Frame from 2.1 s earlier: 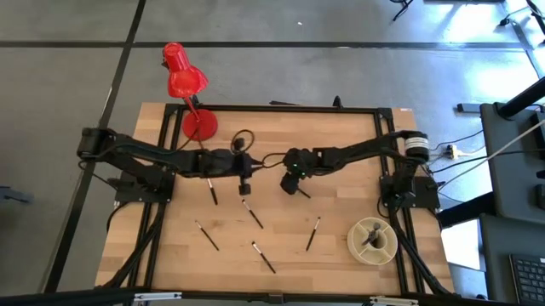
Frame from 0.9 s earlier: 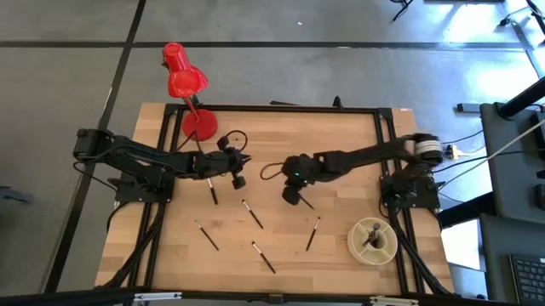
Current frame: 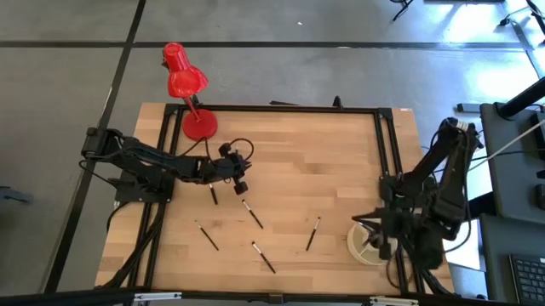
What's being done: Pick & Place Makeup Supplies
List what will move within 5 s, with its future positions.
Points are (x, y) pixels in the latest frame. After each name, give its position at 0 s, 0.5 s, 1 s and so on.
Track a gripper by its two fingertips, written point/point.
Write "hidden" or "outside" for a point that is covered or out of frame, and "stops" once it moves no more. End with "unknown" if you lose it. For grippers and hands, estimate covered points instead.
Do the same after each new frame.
thin black makeup brush: (367, 227) (364, 230) (326, 225) (326, 227) (326, 227) (326, 227) (328, 227) (346, 216) hidden hidden hidden
thin black makeup brush: (313, 234) (313, 234) (308, 233) (295, 234) stops
robot's right gripper: (352, 218)/(352, 218) (356, 226)/(356, 224) (354, 223)/(354, 219) (331, 200)/(335, 195) (314, 216)/(318, 210) (309, 218)/(313, 213) (311, 215)/(311, 215) (330, 202)/(330, 202) (361, 220)/(361, 220) (361, 229)/(361, 227) (350, 214)/(352, 210)

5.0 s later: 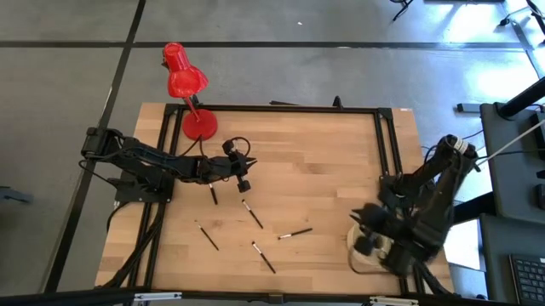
robot's right gripper: (350, 214)/(352, 210) (295, 224)/(296, 217) (277, 241)/(276, 232) (278, 245)/(277, 240) (277, 241)/(277, 241) (299, 215)/(299, 215) (346, 225)/(346, 225) (353, 238)/(353, 238) (356, 242)/(357, 241) (350, 230)/(351, 228) (345, 217)/(346, 216)

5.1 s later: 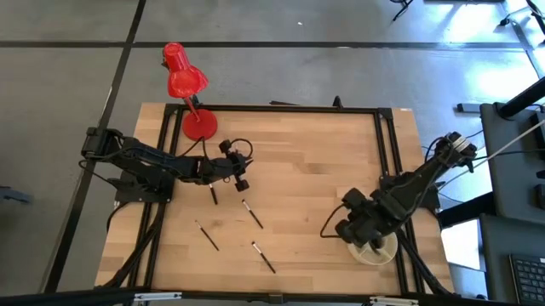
black brush with silver ferrule: (253, 214) (253, 214) (253, 214) (253, 214) (253, 214) (253, 214) (253, 214) (254, 214) (260, 213) (272, 217) (285, 220)
robot's left gripper: (252, 159)/(253, 160) (252, 159)/(253, 161) (253, 159)/(253, 160) (252, 159)/(253, 160) (252, 159)/(253, 160) (251, 186)/(251, 188) (244, 193)/(241, 199) (245, 200)/(242, 206) (244, 205)/(244, 205) (264, 205)/(264, 205) (277, 206)/(277, 206)
robot's right gripper: (353, 219)/(354, 218) (373, 233)/(373, 232) (361, 219)/(361, 219) (362, 234)/(362, 234) (361, 230)/(361, 230) (309, 202)/(309, 202) (313, 211)/(313, 210) (312, 212)/(313, 211) (308, 208)/(309, 207) (281, 211)/(282, 207) (282, 213)/(283, 208)

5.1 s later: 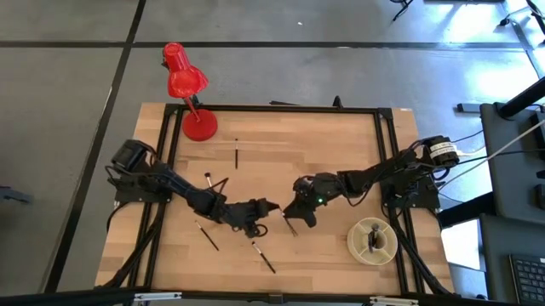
black brush with silver ferrule: (287, 221) (285, 217) (283, 214) (286, 214) (292, 215) (318, 211) (354, 212) (370, 231) (373, 238) stops
robot's left gripper: (278, 206)/(278, 206) (280, 204)/(280, 204) (280, 203)/(280, 203) (280, 203)/(280, 203) (282, 199)/(282, 199) (273, 176)/(274, 179) (270, 175)/(271, 180) (266, 173)/(267, 178) (258, 162)/(260, 167) (236, 138)/(240, 140) (233, 139)/(237, 141)
robot's right gripper: (284, 217)/(283, 213) (283, 214)/(283, 210) (283, 212)/(283, 207) (282, 211)/(282, 205) (281, 208)/(281, 207) (309, 200)/(309, 199) (358, 209)/(358, 207) (369, 230)/(369, 229) (371, 236)/(370, 229) (360, 190)/(362, 184) (356, 189)/(358, 183)

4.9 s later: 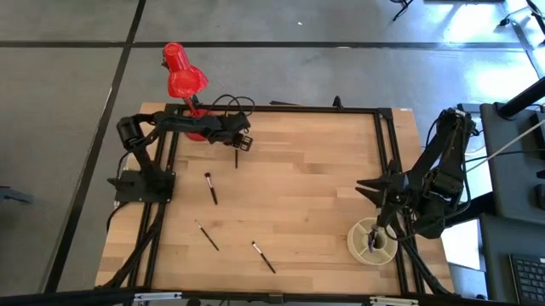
fine-tipped makeup brush: (237, 154) (244, 152) (254, 153) (278, 166) (299, 178) (307, 185) (320, 186) (341, 207) (364, 233) (371, 235) (370, 235)
robot's left gripper: (232, 139)/(237, 140) (236, 141)/(237, 142) (274, 136)/(274, 136) (299, 159)/(299, 159) (305, 167)/(305, 167) (314, 175)/(314, 175) (314, 177)/(314, 179) (304, 183)/(304, 191) (293, 191)/(293, 200) (285, 184)/(286, 193) (250, 189)/(249, 196)
robot's right gripper: (356, 189)/(358, 183) (356, 189)/(357, 183) (348, 184)/(351, 179) (324, 186)/(332, 173) (307, 188)/(309, 176) (302, 187)/(303, 180) (309, 181)/(309, 180) (337, 199)/(337, 197) (364, 239)/(364, 237) (369, 239)/(369, 234) (360, 230)/(360, 221)

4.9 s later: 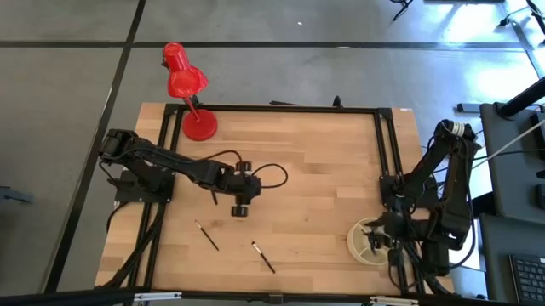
wide-headed makeup brush: (211, 189) (211, 189) (211, 189) (212, 189) (214, 189) (248, 174) (295, 168) (304, 184) (304, 184) (331, 203) (359, 223)
robot's left gripper: (255, 188)/(255, 196) (216, 167)/(221, 172) (203, 171)/(211, 176) (203, 180)/(216, 182) (209, 183)/(215, 184) (248, 167)/(250, 168) (291, 163)/(292, 165) (301, 180)/(302, 182) (302, 180)/(303, 183) (301, 185)/(301, 189) (298, 193)/(298, 198)
robot's right gripper: (364, 234)/(364, 226) (351, 201)/(354, 192) (339, 184)/(344, 177) (337, 179)/(342, 172) (338, 179)/(342, 172) (333, 170)/(339, 164) (314, 180)/(315, 176) (309, 192)/(310, 181) (301, 185)/(302, 180) (314, 185)/(314, 182) (358, 219)/(358, 217)

